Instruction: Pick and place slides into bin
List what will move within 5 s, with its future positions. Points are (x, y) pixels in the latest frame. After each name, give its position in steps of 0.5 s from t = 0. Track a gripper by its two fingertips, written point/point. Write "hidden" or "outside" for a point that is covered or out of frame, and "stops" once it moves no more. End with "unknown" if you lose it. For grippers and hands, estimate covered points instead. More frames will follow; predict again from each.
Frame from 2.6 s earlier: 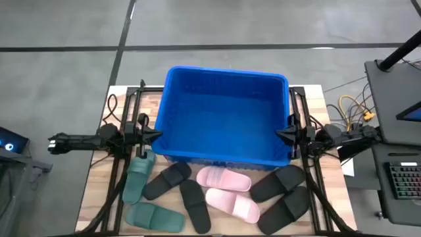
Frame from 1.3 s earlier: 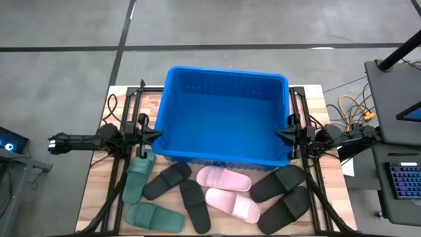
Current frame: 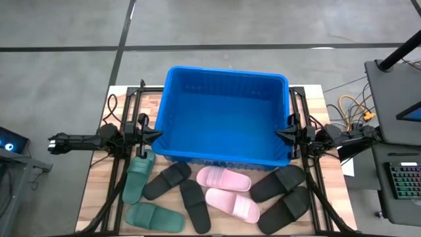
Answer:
robot's left gripper: (166, 136)/(166, 136) (166, 136)/(166, 136) (166, 136)/(166, 136) (166, 135)/(166, 135) (166, 135)/(166, 135) (165, 134)/(165, 134) (157, 121)/(157, 121) (157, 120)/(157, 120) (157, 113)/(155, 117) (165, 113)/(163, 119) (178, 114)/(177, 121)
robot's right gripper: (275, 132)/(275, 132) (275, 132)/(275, 132) (275, 132)/(275, 132) (275, 132)/(275, 132) (275, 132)/(275, 132) (276, 131)/(276, 131) (288, 117)/(288, 117) (287, 120)/(286, 118) (277, 118)/(276, 111) (271, 120)/(271, 114) (275, 129)/(272, 125)

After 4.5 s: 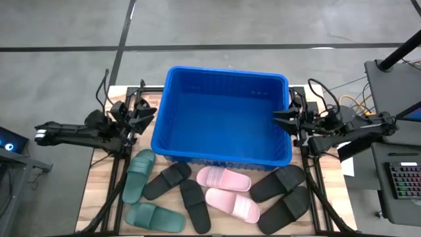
robot's left gripper: (165, 113)/(163, 119) (178, 114)/(177, 121) (183, 117)/(181, 123) (183, 117)/(182, 122) (181, 116)/(179, 122) (183, 116)/(181, 122) (186, 114)/(185, 119) (191, 116)/(190, 121) stops
robot's right gripper: (271, 120)/(271, 114) (275, 129)/(272, 125) (273, 127)/(270, 123) (269, 133)/(265, 128) (260, 135)/(258, 130) (267, 143)/(265, 138) (272, 149)/(271, 144) (273, 152)/(274, 147) (270, 155)/(273, 152) (269, 165)/(271, 162) (276, 173)/(279, 170)

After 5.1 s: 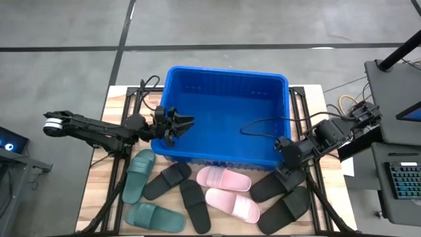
robot's right gripper: (278, 175)/(281, 172) (279, 185)/(282, 182) (276, 187)/(278, 185) (276, 190)/(278, 188) (279, 193)/(284, 187) (280, 191)/(285, 186) (280, 192)/(286, 186) (280, 192)/(285, 186) (278, 188)/(283, 182) (280, 188)/(285, 182) (281, 186)/(286, 180)

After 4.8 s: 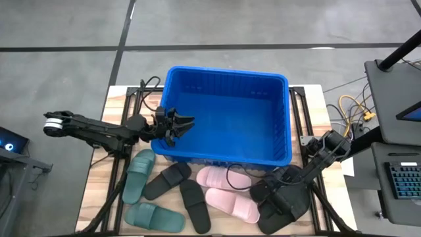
large black slide: (278, 183) (278, 183) (277, 183) (277, 184) (277, 184) (276, 185) (275, 187) (276, 186) (276, 187) (274, 190) (273, 193)
robot's right gripper: (281, 186)/(286, 180) (281, 185)/(286, 180) (282, 184)/(287, 179) (283, 183)/(286, 180) (284, 182)/(285, 181) (284, 182)/(285, 181) (283, 184)/(283, 183) (284, 183)/(285, 183) (283, 185)/(284, 184) (280, 189)/(281, 188) (279, 190)/(279, 190)

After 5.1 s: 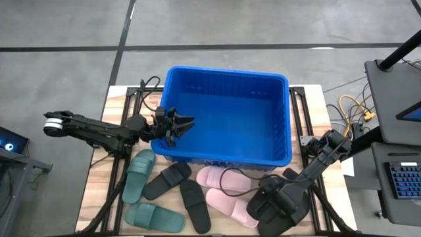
large black slide: (272, 194) (270, 195) (264, 199) (255, 201) (243, 198) (237, 194) (233, 189) (222, 193) (206, 208) (203, 211) (203, 211)
robot's left gripper: (194, 118)/(193, 123) (194, 118)/(193, 123) (193, 117)/(193, 122) (193, 118)/(193, 122) (193, 118)/(193, 122) (193, 117)/(193, 122) (190, 114)/(189, 119) (187, 114)/(186, 119) (183, 115)/(182, 121) stops
robot's right gripper: (279, 191)/(279, 190) (276, 192)/(277, 192) (266, 191)/(267, 190) (255, 194)/(255, 193) (244, 185)/(245, 184) (239, 178)/(239, 177) (234, 168)/(234, 167) (228, 156)/(229, 155) (227, 144)/(228, 143) stops

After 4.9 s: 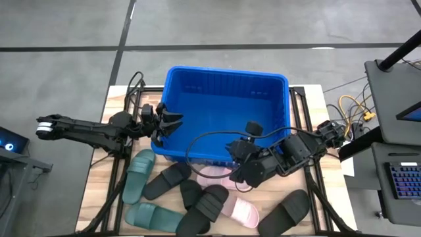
robot's left gripper: (183, 116)/(182, 122) (183, 116)/(183, 122) (185, 117)/(184, 123) (186, 118)/(186, 124) (187, 119)/(187, 125) (188, 122)/(188, 127) stops
robot's right gripper: (226, 146)/(226, 145) (219, 159)/(220, 154) (219, 205)/(220, 193) (209, 230)/(210, 219) (210, 227)/(212, 218) (208, 232)/(211, 220) (208, 232)/(210, 219) (205, 224)/(209, 212) (205, 221)/(208, 209) (209, 215)/(214, 205) (212, 214)/(217, 203)

